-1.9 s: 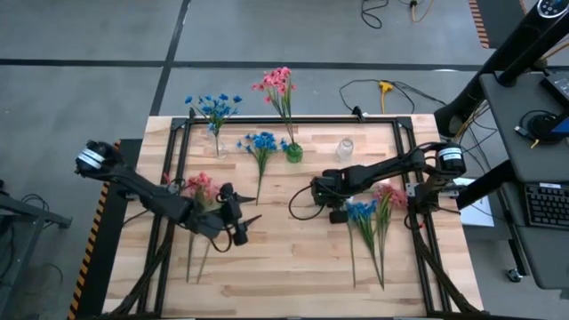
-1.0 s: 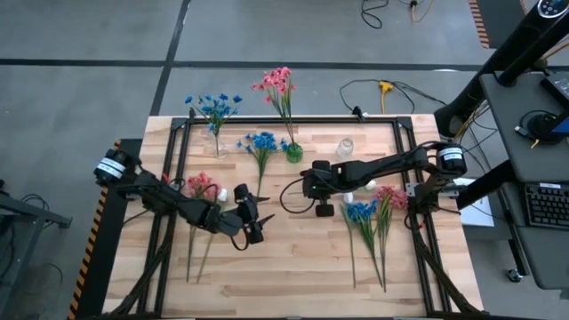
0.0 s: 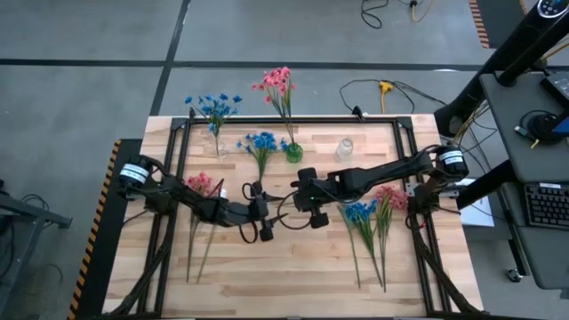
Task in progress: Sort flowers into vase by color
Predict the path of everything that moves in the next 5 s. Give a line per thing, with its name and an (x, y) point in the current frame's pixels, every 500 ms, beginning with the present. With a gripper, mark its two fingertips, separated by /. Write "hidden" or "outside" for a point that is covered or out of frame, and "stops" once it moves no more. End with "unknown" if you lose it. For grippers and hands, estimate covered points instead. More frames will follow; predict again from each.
white tulip: (324, 193) (324, 193) (319, 189) (311, 178) (309, 168) (311, 164) (312, 163) (315, 162) (321, 148) (337, 121) (350, 110)
robot's left gripper: (285, 199)/(288, 212) (286, 204)/(287, 207) (285, 204)/(285, 204) (271, 189)/(271, 189) (273, 184)/(273, 184) (277, 186)/(277, 186) (278, 191)/(278, 191) (278, 190)/(280, 194) (280, 197)/(283, 210) (264, 205)/(263, 217) (238, 174)/(240, 185)
robot's right gripper: (298, 202)/(298, 202) (297, 202)/(297, 202) (297, 201)/(296, 198) (300, 189)/(304, 178) (304, 181)/(306, 178) (299, 173)/(301, 170) (299, 171)/(301, 169) (300, 170)/(300, 170) (308, 163)/(308, 162) (332, 133)/(332, 132) (352, 117)/(352, 117)

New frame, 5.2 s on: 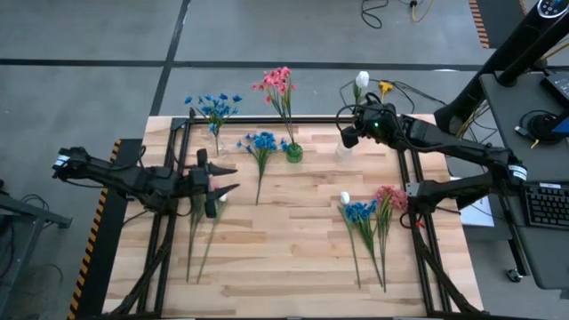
robot's left gripper: (237, 172)/(239, 184) (240, 174)/(242, 186) (241, 175)/(243, 186) (240, 173)/(243, 184) (242, 173)/(245, 184) (240, 175)/(244, 184) (231, 211)/(235, 217) (214, 229)/(220, 235) (197, 226)/(205, 231) (188, 223)/(201, 229) (191, 224)/(199, 227)
robot's right gripper: (352, 118)/(352, 118) (356, 116)/(356, 116) (352, 119)/(352, 119) (355, 121)/(356, 121) (351, 124)/(357, 120) (359, 128)/(369, 123) (357, 136)/(367, 130) (357, 144)/(366, 137) (355, 147)/(364, 140) stops

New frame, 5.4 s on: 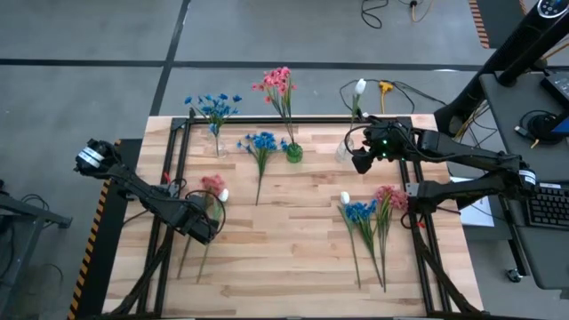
pink flower bunch: (202, 212) (203, 203) (228, 180) (252, 200) (255, 198) (279, 191) (284, 192) (285, 192) (285, 191) (285, 191) (290, 184)
robot's left gripper: (195, 223)/(195, 223) (196, 215)/(196, 215) (218, 197)/(218, 197) (245, 202)/(245, 202) (263, 196)/(263, 196) (275, 193)/(275, 193) (277, 193)/(277, 193) (279, 194)/(279, 194) (279, 193)/(279, 195) (278, 187)/(280, 200) (273, 180)/(277, 195)
robot's right gripper: (353, 150)/(361, 142) (353, 150)/(361, 142) (347, 156)/(354, 147) (327, 182)/(330, 169) (312, 195)/(312, 180) (290, 201)/(291, 181) (276, 203)/(277, 182) (277, 200)/(277, 185) (277, 196)/(277, 189) (277, 194)/(277, 193) (281, 191)/(281, 189)

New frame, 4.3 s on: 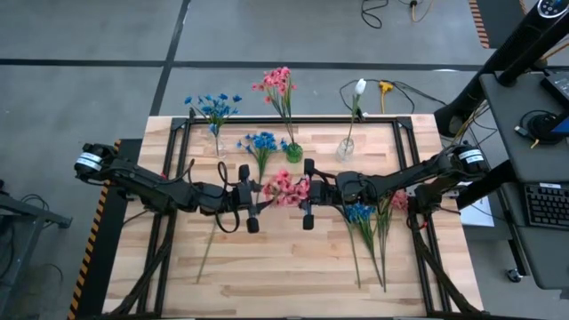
pink flower bunch: (284, 191) (285, 191) (297, 173) (303, 146) (310, 119) (310, 113) stops
robot's left gripper: (278, 189)/(280, 198) (277, 185)/(280, 201) (265, 176)/(269, 192) (243, 163)/(248, 179) (234, 165)/(238, 181) stops
robot's right gripper: (277, 194)/(277, 192) (278, 193)/(278, 192) (294, 172)/(294, 170) (315, 144)/(315, 143) (307, 123)/(307, 122) (305, 113)/(306, 112) stops

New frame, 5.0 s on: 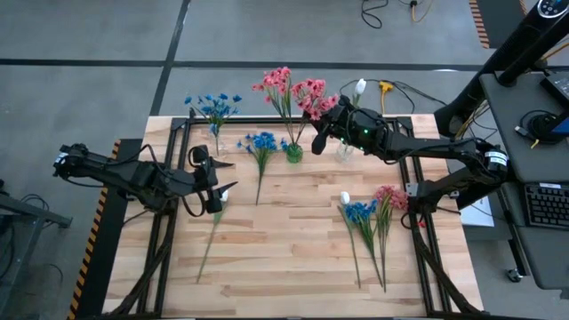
pink flower bunch: (309, 109) (307, 112) (304, 113) (303, 114) (301, 116) (303, 120) (307, 123) (310, 126) stops
robot's right gripper: (305, 113)/(305, 112) (303, 114)/(304, 113) (299, 117)/(299, 116) (299, 119)/(299, 118) (298, 121)/(301, 116) (297, 126)/(304, 117) (304, 130)/(312, 119) (305, 131)/(313, 120) (307, 131)/(315, 120) (312, 130)/(320, 120) (319, 127)/(328, 117)

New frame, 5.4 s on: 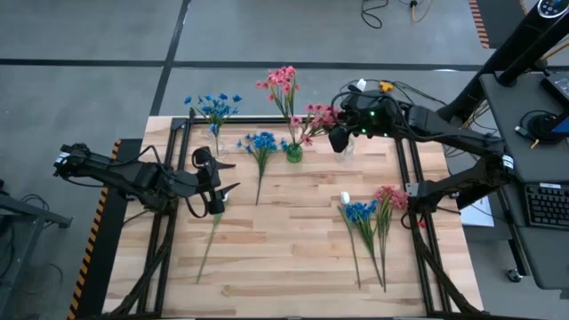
robot's left gripper: (236, 167)/(239, 182) (236, 167)/(239, 182) (235, 168)/(240, 182) (246, 191)/(250, 204) (255, 201)/(261, 212) (257, 203)/(264, 214) (254, 206)/(255, 220) (256, 203)/(259, 217) (249, 207)/(250, 221) (235, 210)/(237, 225) (234, 207)/(237, 221)
robot's right gripper: (323, 126)/(332, 116) (325, 117)/(334, 107) (341, 107)/(350, 96) (370, 124)/(380, 115) (374, 136)/(384, 126) (372, 165)/(382, 154) (371, 205)/(383, 198) (363, 232)/(373, 223) (363, 240)/(374, 232) (360, 245)/(373, 234) (363, 236)/(370, 231)

